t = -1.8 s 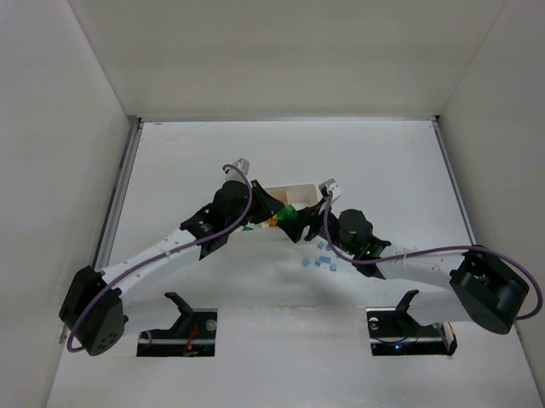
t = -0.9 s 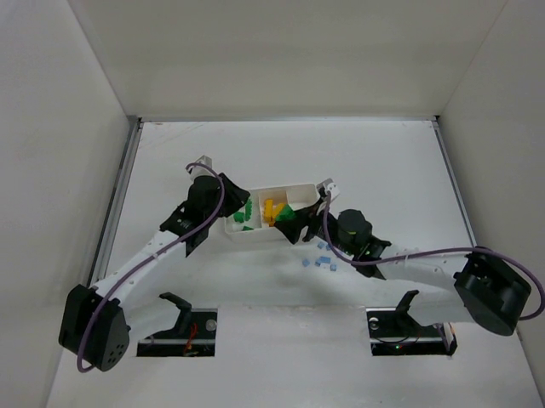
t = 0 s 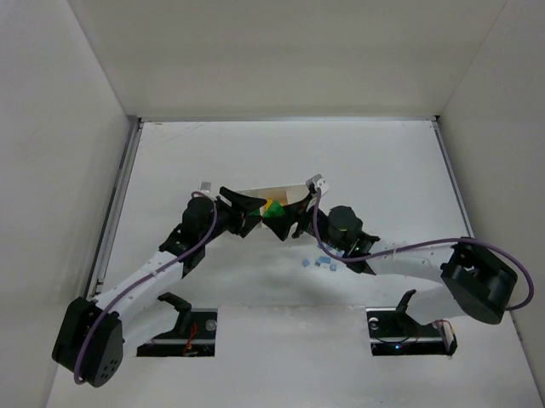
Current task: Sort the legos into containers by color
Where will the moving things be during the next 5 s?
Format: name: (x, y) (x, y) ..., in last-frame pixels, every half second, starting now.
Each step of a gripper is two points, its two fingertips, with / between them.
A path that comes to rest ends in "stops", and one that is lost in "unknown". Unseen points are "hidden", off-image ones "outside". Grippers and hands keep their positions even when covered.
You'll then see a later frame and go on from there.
flat green lego piece: (272, 209) (273, 207) (274, 205) (274, 201) (275, 201) (276, 200) (272, 201) (268, 202) (265, 203) (265, 205) (259, 203)
robot's left gripper: (261, 216)/(265, 201) (272, 209)/(273, 196) (274, 212)/(275, 198) (274, 208)/(274, 197) (275, 209)/(275, 198) (275, 208)/(274, 197) (271, 208)/(270, 198) (265, 206)/(265, 197) (263, 208)/(263, 199) stops
robot's right gripper: (264, 218)/(277, 209) (262, 217)/(276, 208) (265, 212)/(279, 202) (264, 208)/(279, 200) (263, 208)/(279, 199) (262, 207)/(279, 198) (260, 209)/(276, 200) (260, 209)/(277, 199) (264, 208)/(274, 202) stops

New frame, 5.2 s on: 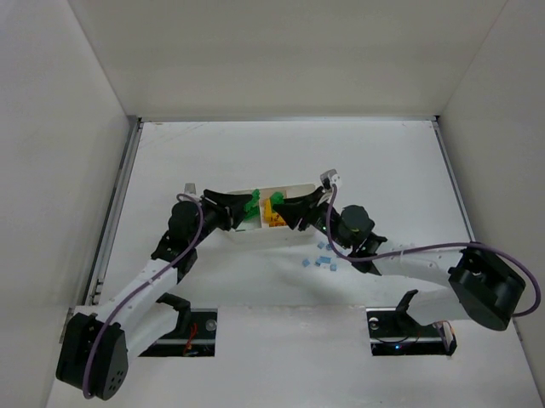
flat green lego piece: (252, 201) (228, 193) (236, 201) hidden hidden hidden hidden (253, 222) stops
small green lego brick: (277, 199) (260, 197) (245, 219) (243, 222) hidden hidden (243, 222) stops
small light blue lego: (321, 245) (321, 245) (321, 245) (321, 245) (321, 245) hidden hidden hidden (299, 204) stops
robot's left gripper: (250, 204)/(250, 196) (225, 198)/(227, 191) (228, 205)/(232, 198) (243, 212)/(253, 207) (252, 217)/(267, 216) (269, 242)/(284, 244) (273, 247)/(288, 249) (274, 254)/(291, 259) (283, 256)/(299, 262) (298, 259)/(310, 267) (306, 259)/(311, 262)
robot's right gripper: (274, 205)/(280, 201) (258, 202)/(264, 199) (256, 202)/(265, 198) (316, 217)/(321, 217) (327, 246)/(335, 246) (317, 248)/(327, 248) (318, 242)/(322, 242) (310, 221)/(314, 220) (308, 199)/(318, 198) (331, 237)/(341, 238) (331, 241)/(342, 242)

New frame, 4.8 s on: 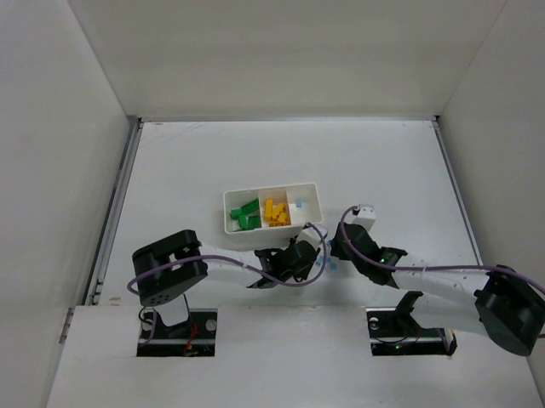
small light blue lego: (329, 243) hidden hidden hidden hidden hidden (306, 207) stops
robot's left gripper: (305, 259)/(311, 263) (301, 249)/(306, 252) (297, 203)/(303, 204) (292, 202)/(305, 203) (291, 227)/(304, 231) (296, 255)/(308, 261) (310, 259)/(322, 265) (315, 260)/(325, 266) (314, 258)/(319, 261) (297, 215)/(303, 216) (298, 201)/(305, 202)
robot's right gripper: (332, 241)/(342, 242) (327, 241)/(338, 241) (325, 241)/(335, 241) (326, 241)/(331, 242) (326, 236)/(330, 236) (308, 205)/(318, 204) (329, 221)/(336, 222) (337, 233)/(346, 235) (335, 242)/(344, 244) (337, 249)/(344, 251) (337, 251)/(343, 252)

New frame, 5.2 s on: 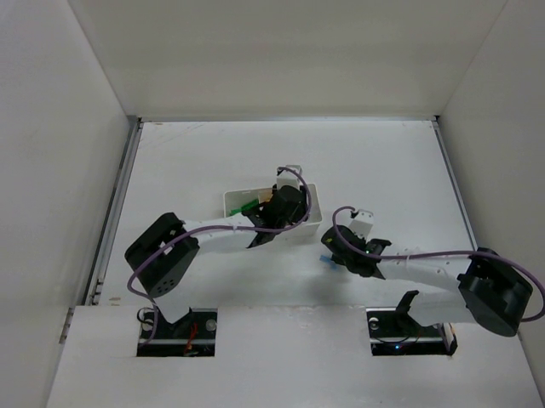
robot's left gripper: (294, 204)/(307, 205) (285, 211)/(298, 213) (271, 229)/(284, 231) (265, 222)/(278, 223) (264, 222)/(278, 222) (261, 217)/(274, 218) (261, 218)/(274, 218) (260, 218)/(274, 218) (260, 218)/(273, 218) (256, 216)/(270, 216) (270, 234)/(283, 237)
robot's right gripper: (337, 251)/(341, 252) (333, 231)/(337, 232) (305, 198)/(316, 199) (318, 244)/(332, 242) (314, 260)/(329, 256) (315, 260)/(325, 257) (316, 265)/(327, 263) (315, 263)/(322, 261) (314, 257)/(318, 256) (319, 253)/(321, 253) (309, 206)/(314, 206)

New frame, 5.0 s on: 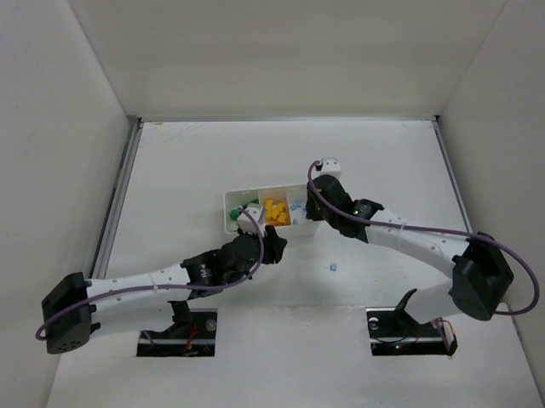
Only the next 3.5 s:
small light blue lego: (333, 267) (333, 267) hidden hidden hidden hidden (301, 212) (301, 212)
robot's left gripper: (272, 236)/(286, 240) (311, 257)/(325, 264) (329, 264)/(341, 271) (330, 264)/(338, 268) (321, 254)/(326, 257) (299, 203)/(307, 203) (275, 195)/(306, 197) (197, 210)/(226, 196)
robot's right gripper: (308, 205)/(314, 205) (329, 201)/(333, 202) (346, 206)/(355, 208) (344, 204)/(352, 207) (344, 208)/(353, 211) (346, 211)/(355, 214) (345, 208)/(357, 212) (349, 204)/(372, 214)

